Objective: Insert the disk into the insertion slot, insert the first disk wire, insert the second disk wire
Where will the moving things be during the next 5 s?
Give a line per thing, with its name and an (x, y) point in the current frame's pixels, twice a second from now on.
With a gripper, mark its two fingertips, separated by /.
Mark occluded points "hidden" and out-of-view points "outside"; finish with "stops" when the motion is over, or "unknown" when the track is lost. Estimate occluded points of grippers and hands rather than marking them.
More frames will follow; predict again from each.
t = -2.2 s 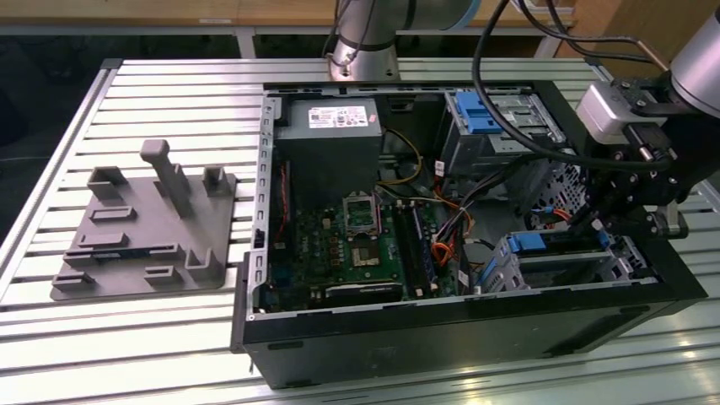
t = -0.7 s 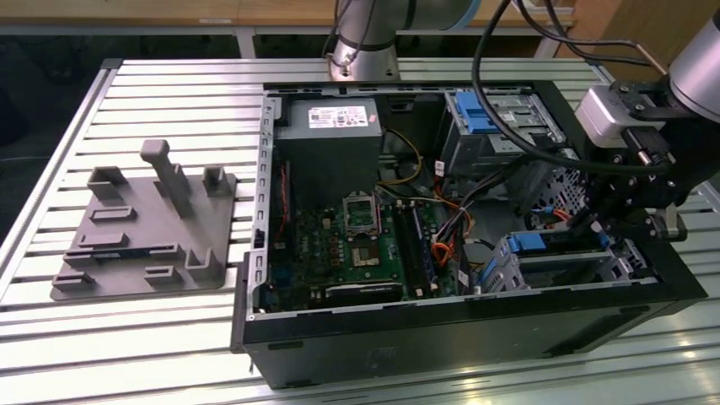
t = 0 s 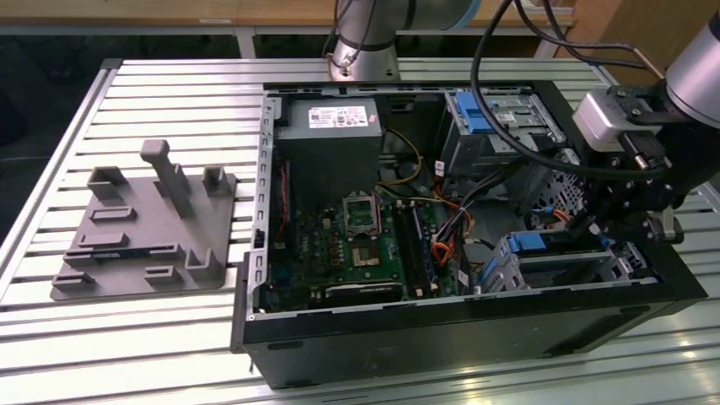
gripper: (576, 232)/(579, 237) (575, 230)/(580, 240) (574, 221)/(585, 244) (576, 214)/(589, 239) (579, 209)/(592, 234) (580, 207)/(593, 232) (581, 207)/(594, 232) (581, 207)/(594, 232) (581, 206)/(594, 231) (580, 205)/(594, 229) (580, 201)/(594, 224)

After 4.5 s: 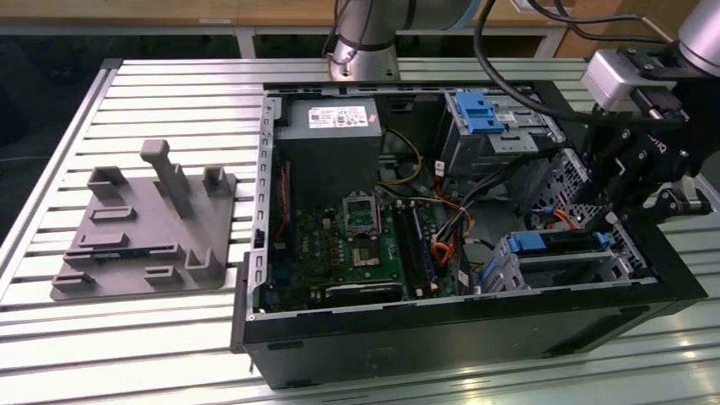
gripper: (580, 205)/(594, 229) (580, 201)/(594, 224) (581, 207)/(598, 229) (584, 212)/(602, 234) (589, 207)/(606, 228) (579, 201)/(596, 221) (574, 194)/(590, 213) (566, 193)/(582, 212) (556, 195)/(572, 213) (551, 196)/(567, 214) (547, 199)/(562, 216)

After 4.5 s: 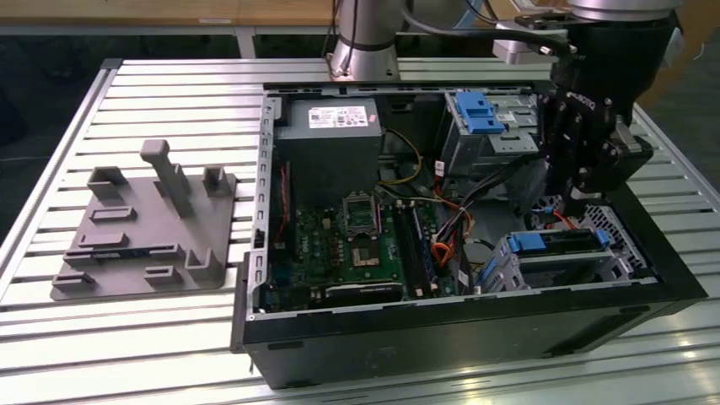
gripper: (551, 196)/(567, 214) (547, 199)/(562, 216) (543, 202)/(559, 219) (542, 207)/(558, 224) stops

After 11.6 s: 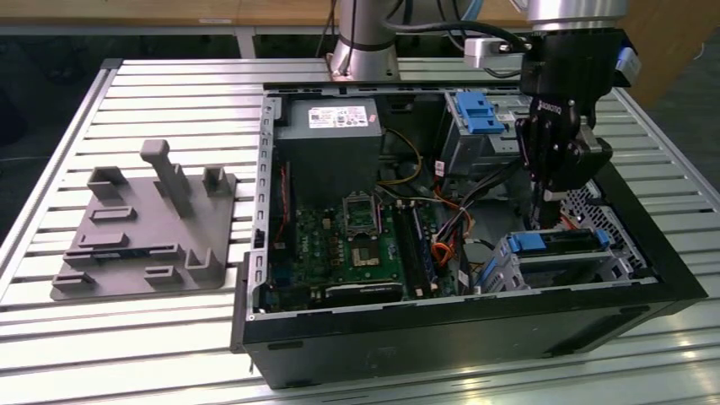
gripper: (541, 218)/(543, 220) (541, 219)/(543, 220) (543, 219)/(545, 220) (552, 218)/(554, 220) (562, 217)/(565, 219) (557, 214)/(559, 215) (553, 210)/(556, 212) (555, 209)/(557, 212) (554, 209)/(556, 212) (551, 210)/(553, 212) (545, 210)/(547, 212)

